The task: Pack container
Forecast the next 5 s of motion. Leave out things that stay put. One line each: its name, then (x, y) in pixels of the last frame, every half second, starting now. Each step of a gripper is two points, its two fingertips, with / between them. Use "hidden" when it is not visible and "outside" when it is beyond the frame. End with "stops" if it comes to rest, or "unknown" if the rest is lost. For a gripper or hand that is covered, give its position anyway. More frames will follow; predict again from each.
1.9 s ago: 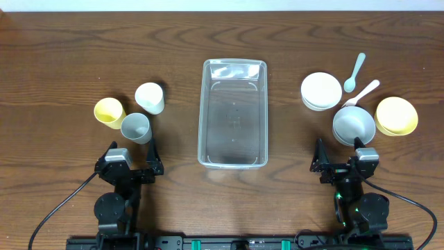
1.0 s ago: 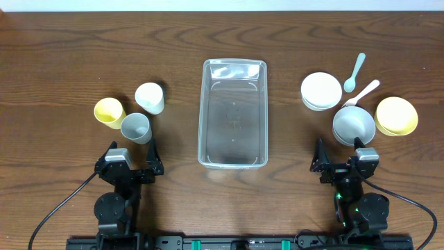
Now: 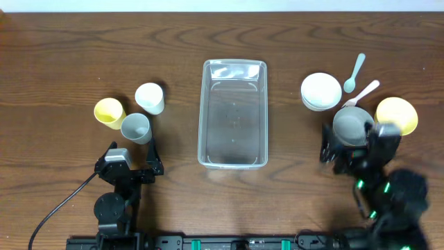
white bowl: (321, 92) (321, 92) (321, 92) (319, 91) (316, 90) (314, 85) (311, 60) (255, 44) (238, 63) (220, 81) (222, 85)
robot's right gripper: (321, 116)/(361, 113) (293, 60)/(327, 59) (317, 76)/(347, 89) (322, 86)/(343, 95) (325, 95)/(335, 100) (329, 94)/(329, 94) (324, 64)/(325, 64) (261, 45)/(262, 45) (230, 77)/(230, 77) (237, 84)/(237, 84) (236, 85)/(243, 85)

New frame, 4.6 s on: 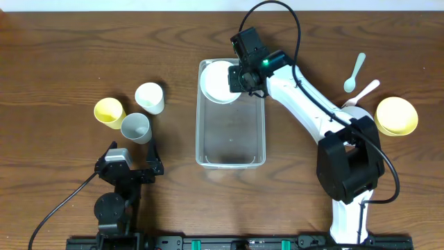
yellow bowl: (396, 117) (396, 117) (396, 117) (396, 117) (396, 117) (396, 117) (396, 117) (396, 119) (393, 120) (412, 87) (305, 49)
robot's right gripper: (238, 84)/(238, 84) (236, 87)/(243, 87) (234, 91)/(247, 90) (322, 63)/(342, 71) (382, 104)/(397, 119) (406, 131)/(416, 148) (404, 131)/(413, 146) (407, 135)/(408, 138) (406, 136)/(406, 136) (427, 93)/(427, 93) (289, 50)/(289, 50)

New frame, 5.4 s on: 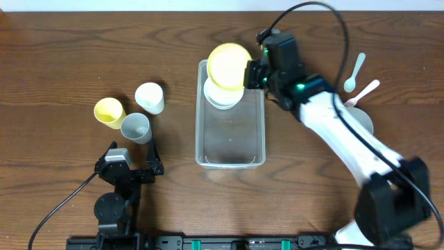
yellow bowl: (230, 67) (230, 78) (223, 86) stops
grey bowl: (352, 127) (352, 127) (352, 127) (352, 127) (352, 127) (350, 126) (343, 123) (332, 92) (273, 70) (232, 75) (226, 83)
robot's right gripper: (247, 69)/(247, 69) (248, 81)/(248, 81) (234, 88)/(240, 88) (217, 73)/(243, 72) (318, 73)/(345, 87) (355, 124)/(375, 142) (352, 141)/(353, 142) (343, 114)/(343, 114) (267, 58)/(267, 58) (241, 80)/(241, 80) (239, 87)/(241, 87)

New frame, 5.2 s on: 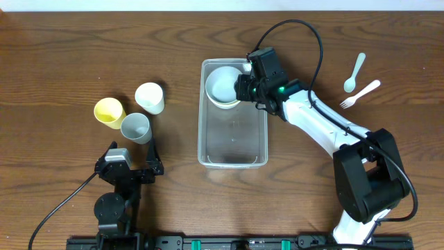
white plastic fork: (360, 94) (360, 94) (360, 94) (360, 94) (360, 94) (360, 94) (360, 94) (361, 94) (358, 93) (324, 83) (291, 74)
robot's right gripper: (234, 88)/(246, 89) (228, 83)/(242, 84) (325, 51)/(348, 59) (374, 67)/(397, 83) (353, 90)/(369, 102) (358, 97)/(370, 106) (358, 90)/(369, 99) (357, 95)/(364, 101) (359, 98)/(361, 99) (356, 97)/(358, 98) (320, 63)/(322, 64)

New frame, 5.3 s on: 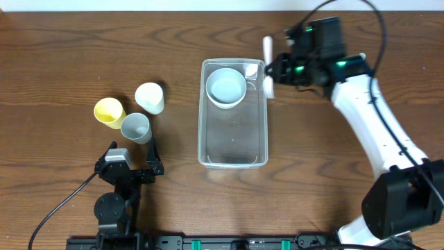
white plastic fork: (268, 67) (248, 87) (252, 100) (251, 112) stops
light blue spoon: (354, 73) (354, 73) (354, 73) (354, 73) (354, 73) (354, 73) (355, 73) (356, 73) (356, 74) (347, 70) (293, 56)
robot's right gripper: (263, 70)/(266, 71) (245, 92)/(248, 93) (247, 92)/(257, 95) (269, 59)/(282, 64) (340, 58)/(353, 65) (347, 79)/(361, 86) (350, 73)/(363, 80) (350, 76)/(360, 81) (357, 78)/(360, 80) (342, 76)/(345, 78) (291, 49)/(294, 50)

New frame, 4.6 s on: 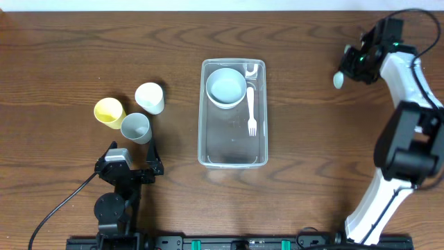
light blue spoon: (343, 67) (280, 53) (250, 83) (248, 107) stops
robot's left gripper: (116, 141)/(152, 139) (116, 141)/(152, 139) (116, 141)/(152, 139) (116, 141)/(152, 139) (116, 141)/(152, 139) (116, 141)/(152, 139) (116, 141)/(152, 139) (113, 141)/(150, 137) (125, 140)/(160, 132) (136, 126)/(168, 124) (142, 122)/(168, 123)
robot's right gripper: (339, 68)/(342, 69) (274, 56)/(277, 57) (245, 87)/(249, 88) (246, 93)/(256, 96) (270, 75)/(283, 80) (358, 63)/(385, 86) (383, 76)/(407, 102) stops

